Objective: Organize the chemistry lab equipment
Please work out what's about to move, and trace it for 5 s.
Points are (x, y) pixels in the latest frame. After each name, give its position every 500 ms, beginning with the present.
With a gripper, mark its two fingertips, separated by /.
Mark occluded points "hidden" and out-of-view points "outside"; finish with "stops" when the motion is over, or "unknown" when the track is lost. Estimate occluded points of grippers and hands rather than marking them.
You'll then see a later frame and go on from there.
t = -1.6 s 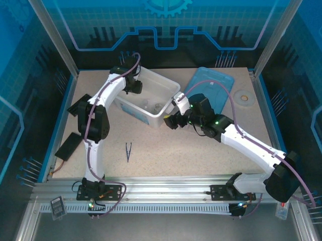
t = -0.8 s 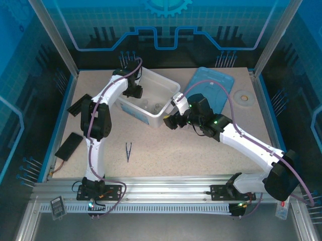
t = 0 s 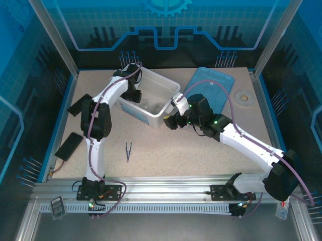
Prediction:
blue tweezers: (128, 151) (128, 151) (128, 151) (128, 151) (128, 151) (128, 151) (128, 151) (128, 151) (129, 148) (130, 144) (129, 132)
robot's left gripper: (129, 100)/(136, 101) (127, 100)/(137, 102) (122, 89)/(135, 91) (123, 102)/(138, 104) (116, 136)/(131, 136) (121, 147)/(132, 146) (125, 149)/(134, 149) (126, 150)/(133, 149) (128, 150)/(133, 150) (128, 149)/(132, 149) (128, 129)/(131, 128)

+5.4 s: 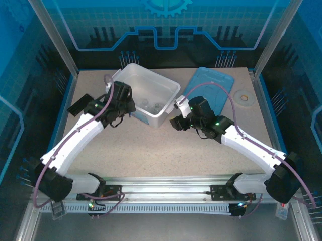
blue tweezers: (128, 109) (143, 89) (147, 89) (150, 93) (153, 96) (155, 97) (155, 97) (155, 97) (148, 98) (142, 100) (138, 102)
white plastic bin: (143, 95) (143, 95) (143, 95) (143, 95) (143, 95) (143, 95) (143, 95) (143, 95) (139, 97) (133, 101) (131, 103)
robot's left gripper: (126, 104)/(130, 103) (142, 86)/(144, 84) (146, 87)/(149, 85) (148, 93)/(150, 90) (147, 94)/(152, 88) (140, 83)/(147, 78) (126, 88)/(135, 87) (128, 97)/(137, 97) (130, 106)/(138, 107) (131, 109)/(140, 110) (131, 113)/(140, 113)
robot's right gripper: (172, 119)/(181, 112) (174, 117)/(183, 110) (174, 117)/(183, 110) (174, 117)/(183, 109) (174, 117)/(183, 109) (173, 117)/(183, 110) (169, 119)/(179, 111) (169, 119)/(179, 110) (170, 117)/(180, 109) (169, 116)/(180, 108) (174, 111)/(186, 104)

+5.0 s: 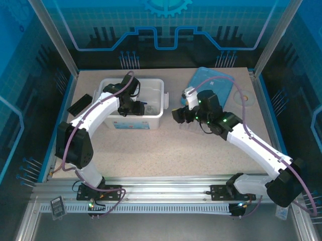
robot's left gripper: (131, 113)/(140, 113) (126, 98)/(136, 97) (126, 101)/(137, 101) (125, 106)/(136, 106) stops
robot's right gripper: (174, 111)/(186, 104) (201, 94)/(212, 98) (206, 106)/(212, 115) (207, 108)/(210, 117) (206, 111)/(210, 121) (207, 109)/(210, 119) (215, 106)/(216, 114) (220, 104)/(221, 112) (215, 104)/(216, 113) (215, 104)/(216, 113) (222, 101)/(222, 110)

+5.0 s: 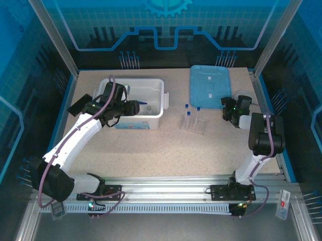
blue plastic lid: (210, 87) (210, 87) (210, 87) (210, 86) (211, 85) (213, 84) (215, 82) (216, 78) (221, 63) (188, 50) (160, 60)
robot's left gripper: (126, 107)/(136, 107) (125, 108)/(136, 107) (125, 107)/(136, 107) (125, 107)/(135, 107) (124, 107)/(135, 107) (124, 107)/(134, 107) (123, 108)/(134, 108) (123, 108)/(134, 108) (123, 106)/(134, 105) (122, 99)/(132, 93) (117, 91)/(120, 81)
robot's right gripper: (222, 101)/(222, 110) (212, 101)/(213, 110) (209, 101)/(210, 110) (209, 99)/(210, 109) (210, 99)/(210, 108) (211, 94)/(211, 101) (214, 95)/(214, 97) (216, 91)/(216, 93) (224, 82)/(225, 83) (202, 74)/(204, 74) (167, 84)/(169, 83)

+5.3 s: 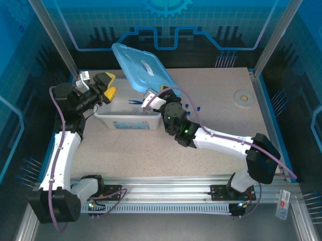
blue plastic lid: (146, 70) (136, 78) (134, 78) (133, 79) (134, 77) (127, 70) (118, 66) (111, 65) (108, 67) (107, 67) (105, 67)
robot's left gripper: (115, 87)/(114, 76) (116, 89)/(115, 79) (115, 88)/(115, 80) (114, 84)/(114, 81) (114, 79)/(114, 77) (108, 72)/(107, 70) (102, 71)/(101, 69) (96, 71)/(95, 69) (96, 74)/(95, 72) stops
robot's right gripper: (162, 87)/(164, 86) (152, 91)/(153, 90) (148, 93)/(149, 91) (147, 94)/(148, 93) (147, 94)/(149, 90) (147, 103)/(151, 97) (150, 93)/(157, 88) (140, 93)/(145, 95) (133, 85)/(135, 91) (133, 84)/(134, 90) (130, 80)/(131, 85)

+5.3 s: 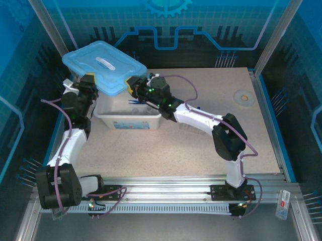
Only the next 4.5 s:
blue plastic lid: (105, 67) (110, 72) (130, 67) (128, 66) (126, 78) (127, 86) (128, 89) (129, 90) (131, 90) (132, 90)
robot's left gripper: (94, 75)/(93, 73) (99, 82)/(97, 77) (101, 93)/(102, 83) (87, 95)/(91, 85) (83, 103)/(88, 92) (86, 109)/(92, 99) (91, 110)/(97, 100) (93, 112)/(99, 102) stops
robot's right gripper: (126, 81)/(127, 84) (129, 75)/(130, 76) (143, 67)/(143, 68) (153, 58)/(153, 58) (152, 72)/(152, 73) (153, 80)/(153, 81) (154, 84)/(154, 84) (155, 87)/(155, 88) (157, 86)/(157, 88) (159, 87)/(159, 88)

